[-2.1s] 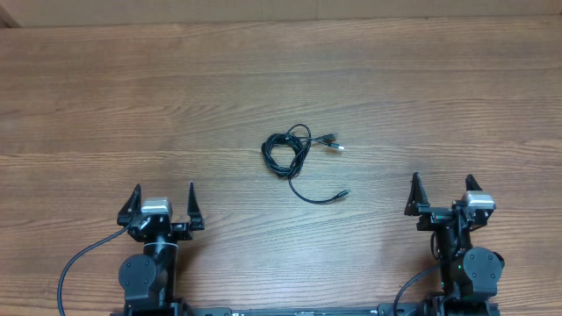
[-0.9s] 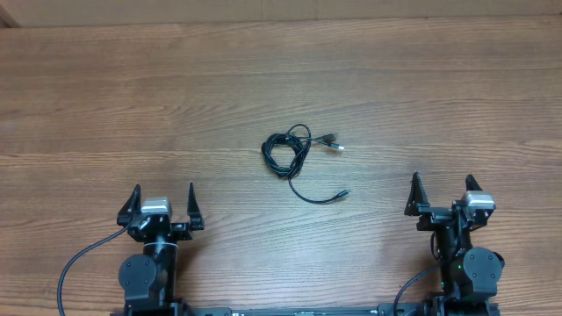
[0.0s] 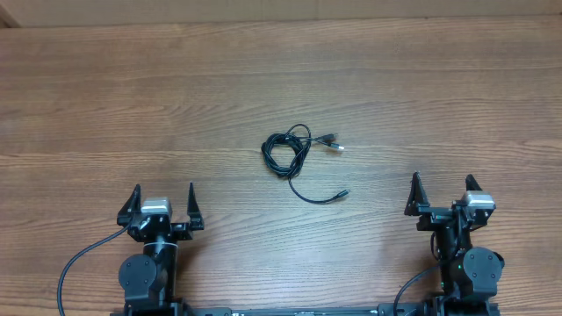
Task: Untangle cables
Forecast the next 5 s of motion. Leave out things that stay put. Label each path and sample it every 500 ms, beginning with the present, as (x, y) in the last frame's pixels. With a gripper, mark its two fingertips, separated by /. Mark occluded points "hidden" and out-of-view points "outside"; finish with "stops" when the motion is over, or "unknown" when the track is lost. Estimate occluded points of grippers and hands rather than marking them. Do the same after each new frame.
robot's left gripper: (142, 186)/(190, 184) (142, 186)/(190, 184) (144, 185)/(193, 185) (144, 185)/(193, 185) (144, 185)/(193, 185) (144, 185)/(193, 185) (144, 185)/(193, 185) (144, 185)/(193, 185) (147, 186)/(194, 184) (183, 182)/(225, 196) (180, 177)/(225, 197)

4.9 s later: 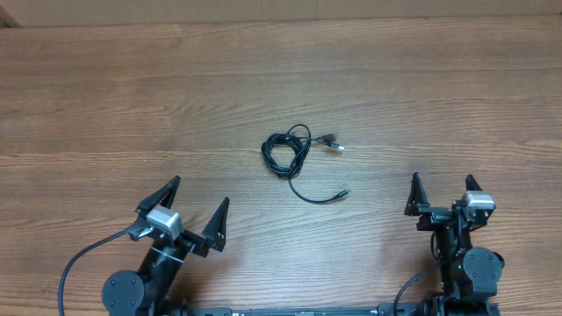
robot's left gripper: (181, 178)/(226, 198) (179, 160)/(224, 176) (197, 168)/(236, 183) (212, 218)/(245, 221) (205, 220)/(231, 213) (191, 202)/(216, 190) (202, 212)/(226, 197) (230, 219)/(257, 206) (247, 212)/(275, 200) (250, 192)/(279, 179) (254, 182)/(283, 169)

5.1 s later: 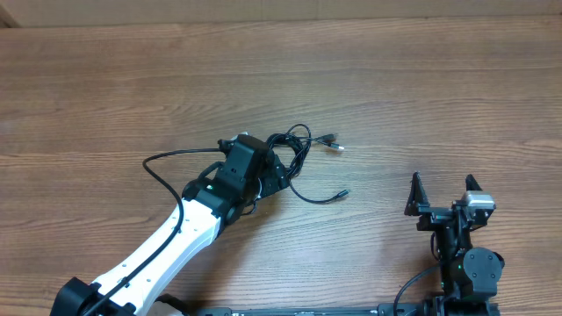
coiled black cable bundle: (295, 158) (295, 158) (295, 158) (295, 158) (295, 158) (296, 160) (301, 170) (302, 173) (304, 178) stops
robot's left gripper: (254, 182)/(284, 169) (251, 181)/(281, 167) (248, 176)/(283, 161) (257, 165)/(284, 153) (264, 166)/(286, 156) (268, 171)/(281, 165) (275, 172)/(276, 171) (277, 175)/(277, 175) (278, 182)/(278, 182) stops

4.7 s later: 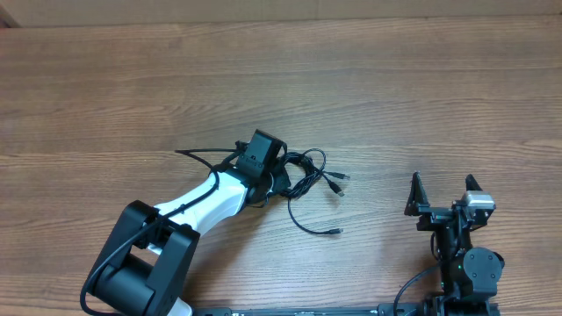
coiled black cable bundle: (305, 180) (306, 183) (307, 190) (308, 197) (310, 202) (312, 217) (316, 226) stops
robot's left gripper: (278, 184)/(279, 184) (279, 187)/(279, 187) (280, 195)/(281, 195) (280, 203)/(281, 203) (284, 214)/(284, 214) (287, 233)/(287, 232) (290, 252)/(307, 235) (270, 251)/(306, 230) (252, 198)/(295, 187) (241, 173)/(283, 167) (200, 174)/(252, 162)

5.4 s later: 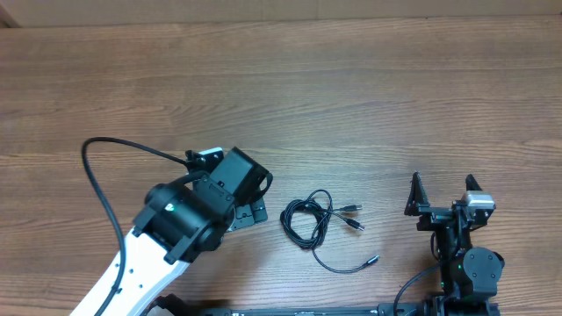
coiled black cable bundle: (316, 226) (316, 226) (316, 228) (314, 236) (313, 243) (321, 206) (323, 195) stops
robot's left gripper: (201, 215)/(250, 201) (218, 205)/(265, 192) (250, 155)/(287, 178) (289, 186)/(301, 212) (294, 221)/(294, 221) (295, 200)/(297, 200) (269, 201)/(310, 196) (252, 181)/(293, 177) (230, 168)/(273, 165) (198, 186)/(246, 182) (182, 201)/(234, 195)
robot's right gripper: (418, 174)/(467, 176) (418, 174)/(467, 176) (418, 174)/(467, 176) (418, 174)/(467, 176) (418, 174)/(467, 176) (418, 174)/(467, 176) (418, 174)/(467, 176) (418, 174)/(467, 176) (418, 174)/(467, 176) (418, 174)/(467, 176) (391, 184)/(413, 180)

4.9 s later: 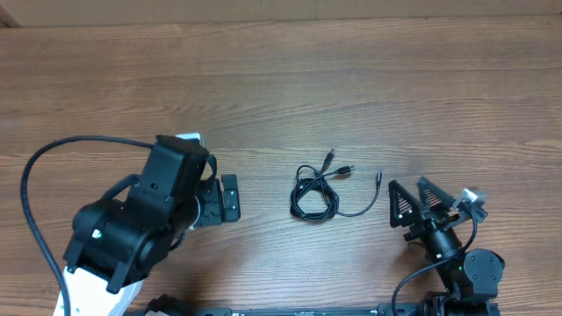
robot's left gripper: (182, 196)/(235, 191) (174, 201)/(224, 189) (154, 229)/(205, 212) (155, 229)/(205, 212) (159, 227)/(208, 207) (167, 225)/(216, 205) (177, 217)/(225, 198) (189, 220)/(237, 204) (184, 230)/(232, 215) (179, 226)/(228, 210) (188, 220)/(237, 205)
robot's right gripper: (393, 182)/(420, 178) (388, 186)/(408, 182) (388, 186)/(407, 182) (377, 197)/(384, 195) (365, 216)/(367, 210) (376, 207)/(392, 222) (377, 189)/(390, 193) (382, 147)/(396, 158) (312, 186)/(341, 198) (326, 186)/(359, 203) (326, 194)/(342, 201)

